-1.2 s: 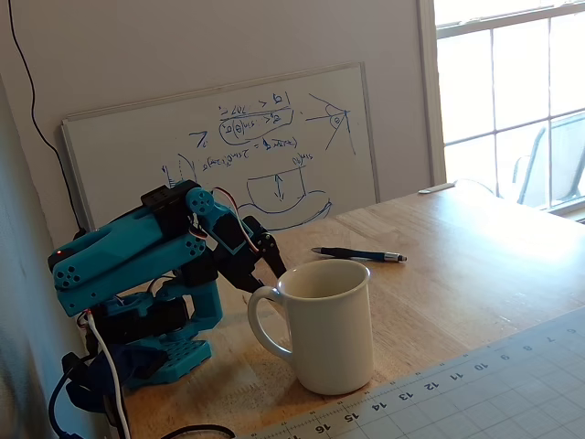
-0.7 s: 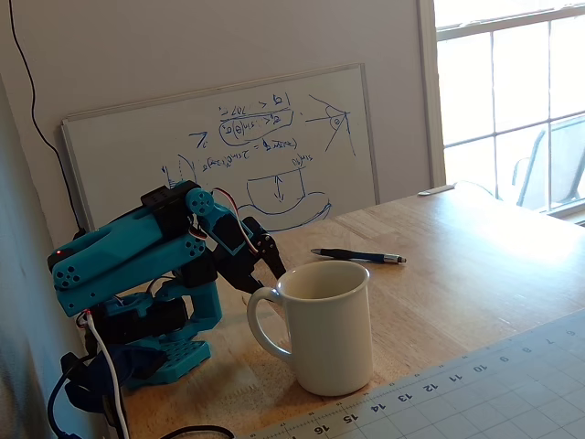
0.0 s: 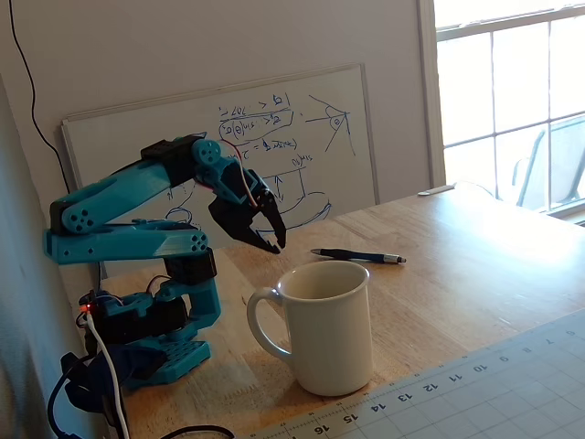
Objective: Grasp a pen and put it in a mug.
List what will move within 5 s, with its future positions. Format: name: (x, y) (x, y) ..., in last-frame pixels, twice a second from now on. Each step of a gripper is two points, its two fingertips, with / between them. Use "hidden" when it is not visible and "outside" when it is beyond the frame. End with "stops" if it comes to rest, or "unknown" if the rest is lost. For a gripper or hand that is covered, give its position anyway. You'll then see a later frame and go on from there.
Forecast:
dark blue pen: (358, 256) (358, 256) (358, 256) (358, 256) (358, 256) (358, 256) (357, 257) (360, 241) (372, 197) (372, 173) (366, 163)
gripper: (282, 252)/(283, 252) (309, 226)/(309, 225) (348, 201)/(348, 201) (360, 219)/(360, 213) (366, 249)/(370, 229) (360, 261)/(365, 241) (359, 268)/(361, 262) (360, 262)/(361, 258) (370, 212)/(370, 208) (384, 149)/(381, 145) (399, 102)/(397, 102)

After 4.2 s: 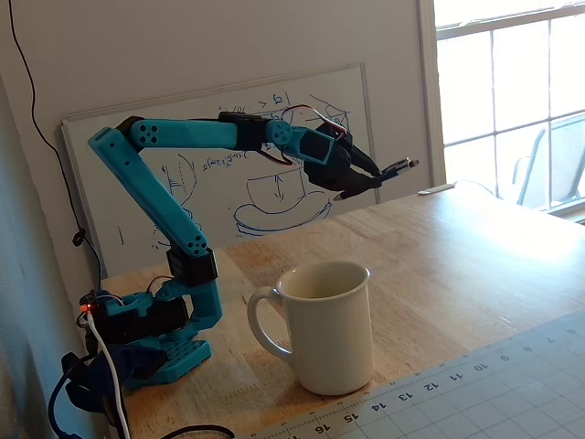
dark blue pen: (377, 179) (370, 169) (363, 158) (356, 156) (351, 184) (341, 228) (332, 291) (332, 314) stops
gripper: (383, 183)/(382, 178) (388, 124)/(385, 123) (383, 82)/(384, 83) (356, 152)/(359, 151) (348, 173)/(351, 171) (343, 210)/(346, 209) (343, 278)/(346, 275) (358, 230)/(368, 215) (367, 222)/(368, 182) (341, 204)/(339, 166) (320, 252)/(320, 251)

